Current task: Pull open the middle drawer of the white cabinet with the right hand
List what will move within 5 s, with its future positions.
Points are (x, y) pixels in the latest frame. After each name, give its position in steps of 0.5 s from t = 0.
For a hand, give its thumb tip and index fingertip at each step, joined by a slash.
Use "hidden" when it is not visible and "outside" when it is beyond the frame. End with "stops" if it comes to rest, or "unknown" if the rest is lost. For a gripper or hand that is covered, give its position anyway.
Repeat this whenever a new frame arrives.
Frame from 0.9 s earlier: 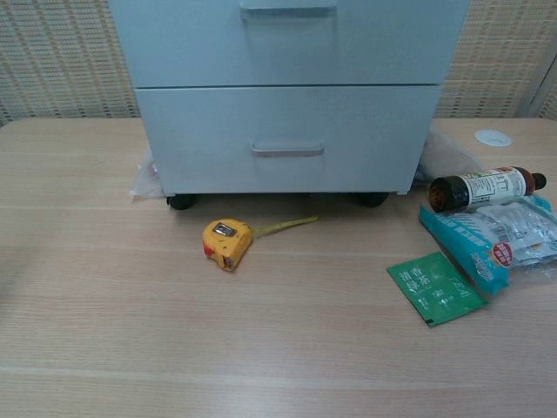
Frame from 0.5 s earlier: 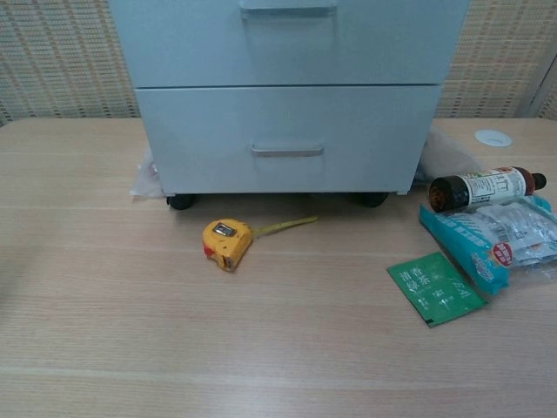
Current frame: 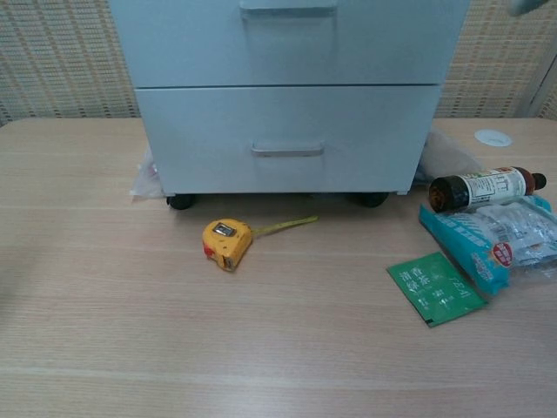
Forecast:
white cabinet middle drawer: (288, 26) (288, 26) (288, 26) (288, 26) (288, 26) (288, 26) (288, 31) (289, 41) (290, 53) (291, 64) (292, 77)
black five-fingered robot hand: (512, 10)/(461, 0) (435, 37)/(381, 0) (377, 49)/(327, 10) (360, 36)/(324, 12) (354, 30)/(321, 12) (354, 41)/(309, 8) (354, 59)/(306, 14) (363, 75)/(307, 24) (375, 92)/(308, 36) (381, 108)/(304, 50) (379, 125)/(290, 66)

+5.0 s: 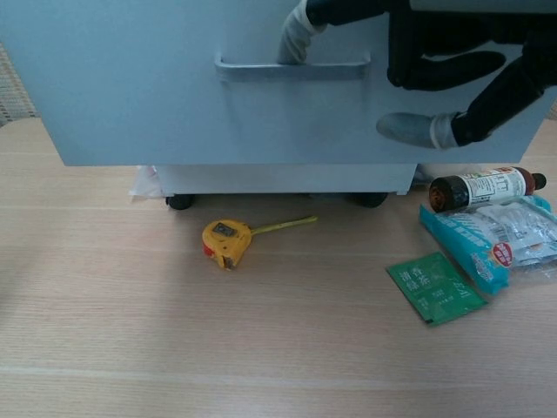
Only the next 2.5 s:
black five-fingered robot hand: (379, 125)/(290, 66) (376, 121)/(251, 52) outside outside outside outside

